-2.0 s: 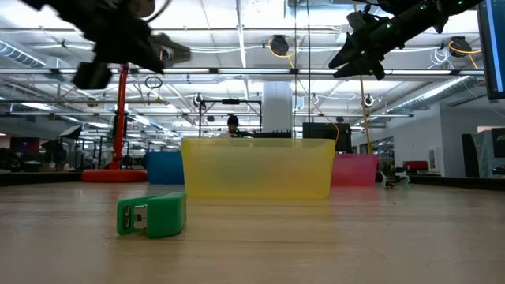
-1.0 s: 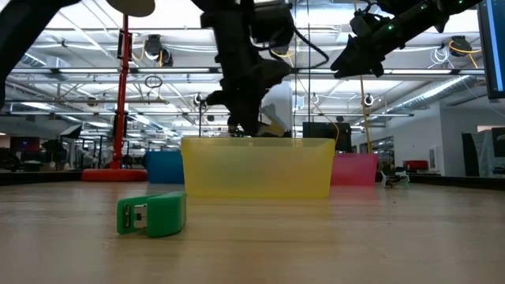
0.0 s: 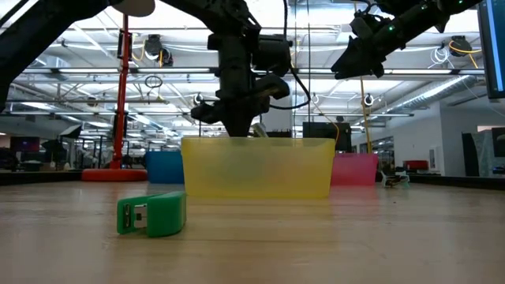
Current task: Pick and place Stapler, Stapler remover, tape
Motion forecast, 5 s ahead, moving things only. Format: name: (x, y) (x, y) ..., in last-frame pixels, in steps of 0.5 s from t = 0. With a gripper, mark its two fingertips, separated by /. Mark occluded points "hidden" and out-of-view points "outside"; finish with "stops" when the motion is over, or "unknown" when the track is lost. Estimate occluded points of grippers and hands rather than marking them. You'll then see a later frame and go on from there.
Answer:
robot's left gripper: (237, 150)/(237, 150) (243, 166)/(243, 166) (249, 167)/(255, 165) (246, 165)/(258, 161) (245, 164)/(261, 156) (221, 162)/(236, 156) (237, 157)/(252, 148) (241, 146)/(255, 136) (169, 72)/(178, 66) (99, 45)/(103, 38) outside

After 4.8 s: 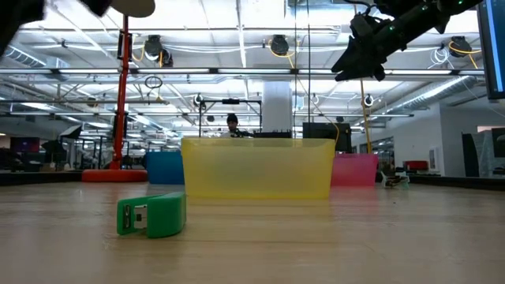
red tape roll: hidden hidden hidden hidden hidden (181, 2) (254, 3) (269, 7) (267, 7) (266, 13) hidden
robot's left gripper: outside outside outside outside outside (198, 8)/(200, 3) (268, 3)/outside (273, 24)/(273, 20) (272, 25)/(272, 20) (269, 34)/(270, 29) (254, 66)/(257, 44)
robot's right gripper: (331, 71)/(335, 78) (332, 73)/(336, 80) (332, 73)/(337, 80) (332, 73)/(336, 80) (332, 73)/(336, 80) (327, 55)/(327, 64) (313, 9)/(307, 15) (287, 6)/(283, 11) (267, 1)/(264, 7) (252, 13)/(251, 16) (265, 44)/(265, 44)

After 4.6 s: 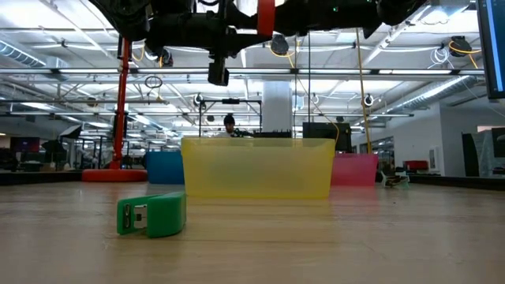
robot's left gripper: (268, 38)/(269, 32) (252, 72)/(256, 49) (258, 72)/(262, 49) (259, 71)/(264, 47) (258, 72)/(263, 48) (226, 97)/(237, 70) (41, 132)/(60, 125) outside outside outside outside
robot's right gripper: (254, 16)/(253, 17) (273, 60)/(273, 60) (282, 125)/(283, 125) (296, 159)/(297, 159) (297, 160)/(300, 158) (306, 151)/(310, 150) (316, 111)/(321, 113) (328, 91)/(334, 96) (333, 79)/(338, 85) stops

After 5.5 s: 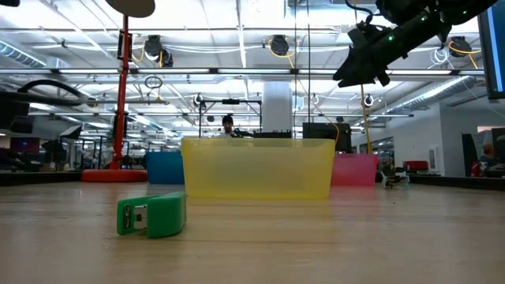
yellow staple remover: hidden hidden (156, 100) (203, 87) hidden hidden hidden hidden hidden hidden hidden
robot's left gripper: outside outside (186, 83)/(187, 80) (204, 123)/(206, 123) (207, 165)/(209, 165) (209, 161)/(219, 160) (216, 103)/(227, 94) (192, 58)/(193, 34) (54, 71)/(28, 16) outside outside
robot's right gripper: (333, 79)/(338, 85) (333, 79)/(338, 85) (330, 75)/(335, 81) (329, 71)/(333, 78) (329, 72)/(334, 79) (329, 73)/(334, 80) (359, 89)/(360, 97) (367, 82)/(366, 90) (367, 82)/(366, 90) (363, 79)/(362, 87) (362, 78)/(361, 86)

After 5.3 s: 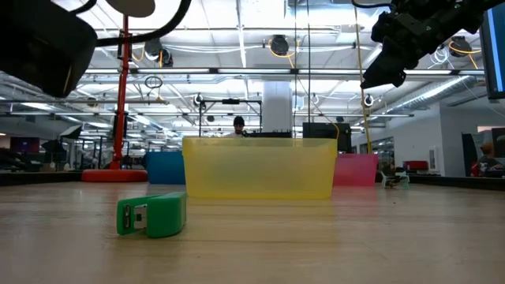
yellow staple remover: hidden hidden hidden (3, 214) (86, 139) (164, 119) hidden hidden hidden hidden hidden
robot's left gripper: outside outside outside outside (60, 147)/(65, 145) (171, 111)/(175, 111) (194, 145)/(197, 145) (199, 164)/(202, 164) (195, 163)/(206, 164) (204, 135)/(217, 132) (211, 92)/(222, 84)
robot's right gripper: (362, 78)/(361, 86) (362, 78)/(361, 86) (362, 78)/(361, 86) (362, 78)/(361, 86) (361, 82)/(361, 89) (361, 82)/(361, 88) (361, 82)/(361, 88) (358, 79)/(359, 86) (358, 79)/(359, 86) (362, 70)/(357, 76) (431, 92)/(413, 97)

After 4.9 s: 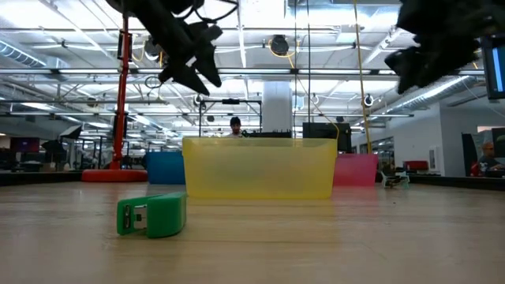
green staple remover: hidden hidden hidden hidden hidden hidden hidden hidden (470, 176) (387, 138) (305, 101)
robot's left gripper: (210, 95)/(222, 88) (213, 85)/(226, 76) (214, 83)/(227, 74) (214, 83)/(226, 74) (214, 83)/(226, 74) (213, 83)/(225, 75) (213, 83)/(225, 75) (213, 83)/(225, 75) (212, 85)/(224, 77) (176, 108)/(185, 105) (154, 117)/(160, 113)
robot's right gripper: (410, 85)/(395, 91) (478, 86)/(446, 93) outside/(471, 136) outside/(478, 164) outside outside outside outside outside (447, 153)/(441, 154) (314, 104)/(313, 104)

